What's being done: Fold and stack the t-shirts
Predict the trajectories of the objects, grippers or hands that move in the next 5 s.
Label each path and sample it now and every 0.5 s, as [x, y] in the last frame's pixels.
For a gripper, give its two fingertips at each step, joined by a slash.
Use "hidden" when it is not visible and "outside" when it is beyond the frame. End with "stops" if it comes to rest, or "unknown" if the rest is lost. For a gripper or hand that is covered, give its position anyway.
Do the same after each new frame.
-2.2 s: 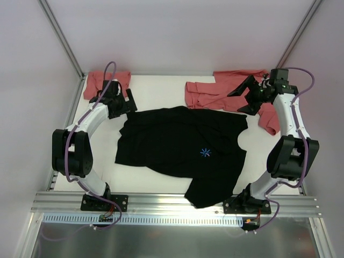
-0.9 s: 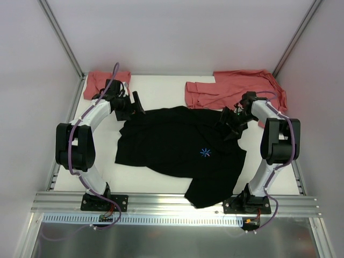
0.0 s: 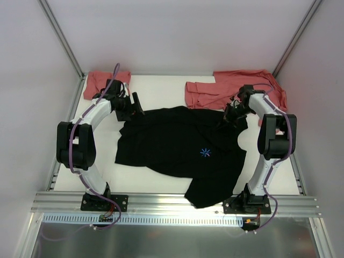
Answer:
robot's right gripper: [215, 129]/[215, 129] [202, 140]/[216, 150] [205, 137]/[218, 144] [203, 137]/[214, 143] [204, 134]/[212, 138] [206, 141]/[206, 141] [195, 139]/[195, 139] [187, 145]/[200, 150] [207, 150]/[221, 156] [209, 159]/[223, 165] [212, 159]/[222, 163]

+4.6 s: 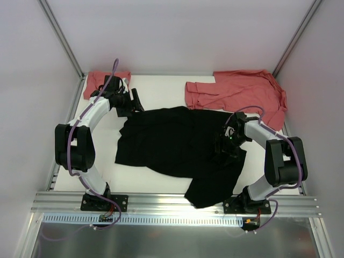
black t-shirt with blue star logo: [187, 147] [187, 147] [187, 147] [187, 147] [187, 147] [187, 147] [187, 147] [185, 147] [179, 146] [175, 144] [175, 144]
robot's left gripper: [133, 115]/[144, 111] [132, 113]/[143, 109] [132, 114]/[143, 110] [129, 113]/[140, 109] [124, 113]/[132, 108] [127, 109]/[134, 105] [130, 115]/[136, 111] [136, 117]/[136, 117] [124, 111]/[124, 111] [111, 106]/[127, 100] [101, 126]/[117, 128]
robot's right gripper: [210, 160]/[224, 165] [212, 158]/[222, 163] [216, 161]/[217, 161] [218, 155]/[218, 155] [221, 150]/[221, 150] [221, 149]/[221, 149] [221, 148]/[221, 148] stops

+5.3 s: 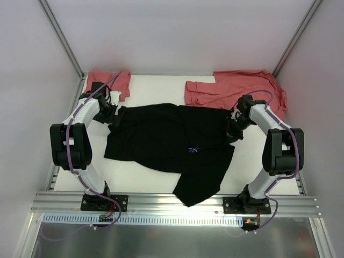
black t-shirt with blue star logo: [175, 144] [175, 144] [175, 144] [175, 144] [175, 144] [175, 135] [176, 132] [177, 128] [176, 113] [184, 82] [203, 88]
robot's left gripper: [105, 123]/[119, 127] [110, 121]/[122, 125] [111, 125]/[119, 127] [111, 124]/[116, 126] [113, 123]/[113, 123] [108, 88]/[108, 88] [96, 78]/[96, 78] [91, 79]/[91, 79] [103, 70]/[103, 70] [93, 26]/[93, 26] [62, 56]/[62, 56]
robot's right gripper: [222, 145]/[222, 145] [222, 146]/[222, 146] [223, 148]/[223, 148] [223, 148]/[223, 148] [223, 145]/[223, 145] [230, 90]/[230, 90] [245, 69]/[245, 69] [251, 61]/[251, 61] [241, 51]/[241, 51] [274, 12]/[274, 12] [299, 20]/[299, 20]

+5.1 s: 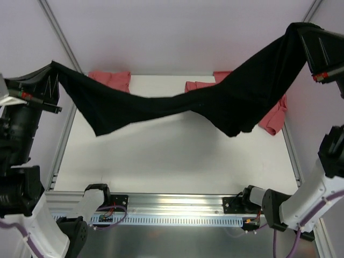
black t-shirt with blue star logo: [205, 94] [195, 124] [180, 127] [175, 117] [173, 114] [172, 117] [171, 119] [171, 119] [171, 120] [172, 122] [174, 127]
robot's left gripper: [58, 60]/[58, 60] [56, 68]/[56, 68] [91, 54]/[91, 54] [108, 64]/[108, 64] [121, 67]/[121, 67] [110, 65]/[127, 63] [107, 90]/[126, 87] [119, 118]/[136, 115] [124, 130]/[140, 126] [124, 134]/[139, 129] [128, 147]/[143, 141]
robot's right gripper: [302, 24]/[302, 24] [310, 30]/[310, 30] [279, 39]/[279, 39] [250, 66]/[250, 66] [243, 62]/[243, 62] [241, 54]/[244, 67] [219, 70]/[227, 79] [198, 121]/[211, 130] [197, 131]/[211, 138] [197, 144]/[212, 152] [204, 155]/[220, 162]

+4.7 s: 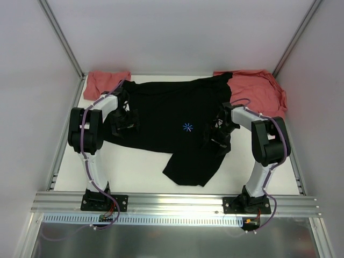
black t-shirt with blue star logo: [172, 123] [175, 130] [175, 135] [176, 136] [178, 137] stops
robot's left gripper: [125, 139]/[140, 134] [129, 155]/[144, 147] [128, 166]/[143, 157] [126, 122]/[141, 114] [124, 112]/[138, 103] [123, 110]/[137, 101] [122, 103]/[136, 99] [121, 103]/[131, 106] [125, 114]/[134, 119] [129, 115]/[138, 119] [132, 109]/[140, 114]
robot's right gripper: [200, 150]/[215, 157] [206, 158]/[222, 165] [206, 153]/[223, 160] [190, 146]/[205, 152] [193, 150]/[210, 155] [216, 149]/[233, 154] [213, 91]/[230, 97] [211, 92]/[225, 100] [211, 90]/[224, 99] [211, 94]/[224, 103] [211, 95]/[224, 104]

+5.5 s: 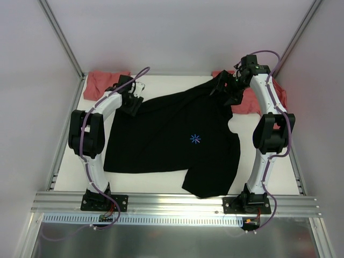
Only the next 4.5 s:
robot's left gripper: [127, 111]/[134, 114] [128, 112]/[128, 112] [125, 99]/[125, 99] [115, 88]/[129, 91] [112, 86]/[128, 84] [120, 73]/[136, 70] [125, 80]/[139, 78] stops
robot's right gripper: [211, 95]/[225, 104] [211, 96]/[225, 105] [211, 96]/[225, 105] [211, 101]/[225, 110] [212, 87]/[224, 97] [223, 70]/[227, 83] [228, 63]/[228, 76] [222, 70]/[224, 83] [221, 80]/[221, 80] [221, 92]/[221, 92]

